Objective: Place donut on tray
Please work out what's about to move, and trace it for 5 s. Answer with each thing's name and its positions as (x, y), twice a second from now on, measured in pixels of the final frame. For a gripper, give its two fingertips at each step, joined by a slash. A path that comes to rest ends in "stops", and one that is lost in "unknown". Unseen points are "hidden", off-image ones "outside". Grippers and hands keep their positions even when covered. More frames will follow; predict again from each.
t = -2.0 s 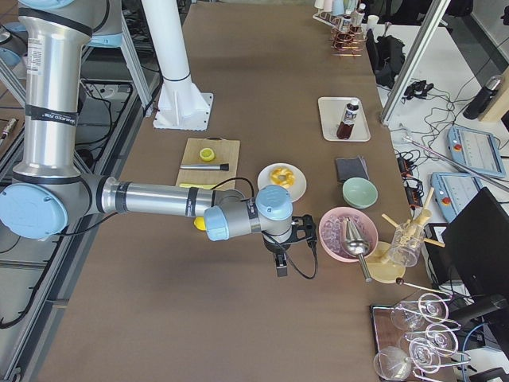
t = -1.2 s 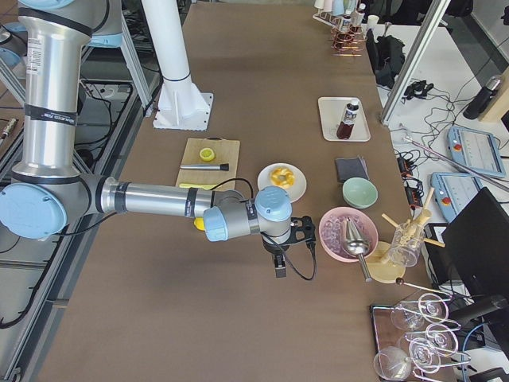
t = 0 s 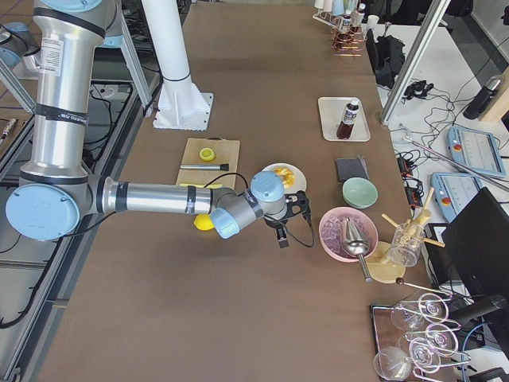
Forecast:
white round plate: (282, 182) (282, 182) (282, 182) (283, 183) (287, 180) (290, 164) (292, 145) (290, 118) (282, 100) (278, 89) (277, 83)
robot's left gripper: outside outside outside outside outside outside outside (281, 7)/(280, 11) (278, 35)/(278, 39) (269, 54)/(271, 59) (267, 60)/(269, 65)
robot's right gripper: (278, 219)/(284, 242) (284, 195)/(288, 215) (290, 193)/(293, 210) (290, 199)/(292, 209) (291, 201)/(291, 203) (293, 188)/(293, 189) (294, 164)/(294, 165) (293, 135)/(293, 136) (283, 115)/(283, 115) (275, 102)/(275, 103) (270, 97)/(269, 98)

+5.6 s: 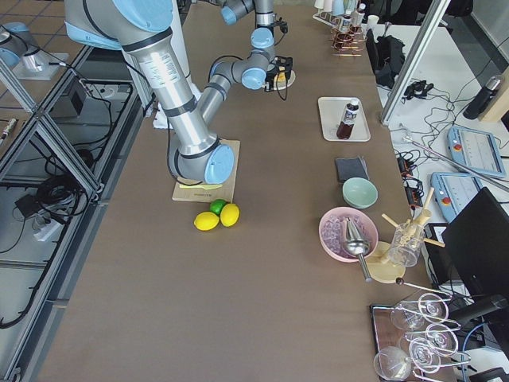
white round plate: (277, 76) (278, 76) (278, 76) (279, 76) (286, 78) (294, 80) (320, 91) (337, 98) (344, 102) (347, 105) (346, 107)
golden twisted donut: (277, 76) (277, 76) (277, 75) (279, 75) (288, 77) (299, 81) (324, 91) (341, 99) (347, 102) (349, 105) (348, 107)
robot's left gripper: (266, 65)/(268, 69) (266, 68)/(267, 69) (266, 68)/(266, 68) (267, 70)/(267, 70) (269, 69)/(269, 69) (284, 70)/(284, 71) (309, 81)/(309, 81) (324, 91)/(325, 91) (331, 96)/(331, 96) (328, 102)/(328, 102) (324, 93)/(331, 94)
robot's right gripper: (272, 89)/(271, 90) (272, 90)/(272, 90) (272, 86)/(272, 87) (271, 75)/(269, 87) (272, 70)/(269, 89) (275, 82)/(271, 101) (279, 108)/(277, 127) (287, 143)/(291, 162) (283, 170)/(290, 191) (281, 182)/(290, 203) (282, 182)/(291, 204)

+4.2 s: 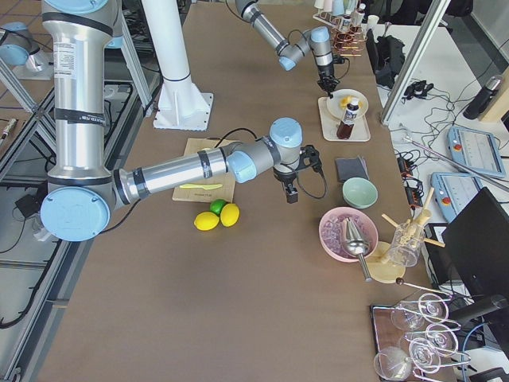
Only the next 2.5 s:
robot's left gripper: (330, 99)/(331, 99) (326, 102)/(329, 102) (317, 77)/(328, 79) (301, 37)/(305, 43) outside/(287, 6) outside
robot's right gripper: (281, 178)/(290, 200) (282, 182)/(290, 203) (283, 183)/(292, 205) (290, 192)/(298, 215) (296, 208)/(302, 232) (298, 214)/(304, 239)

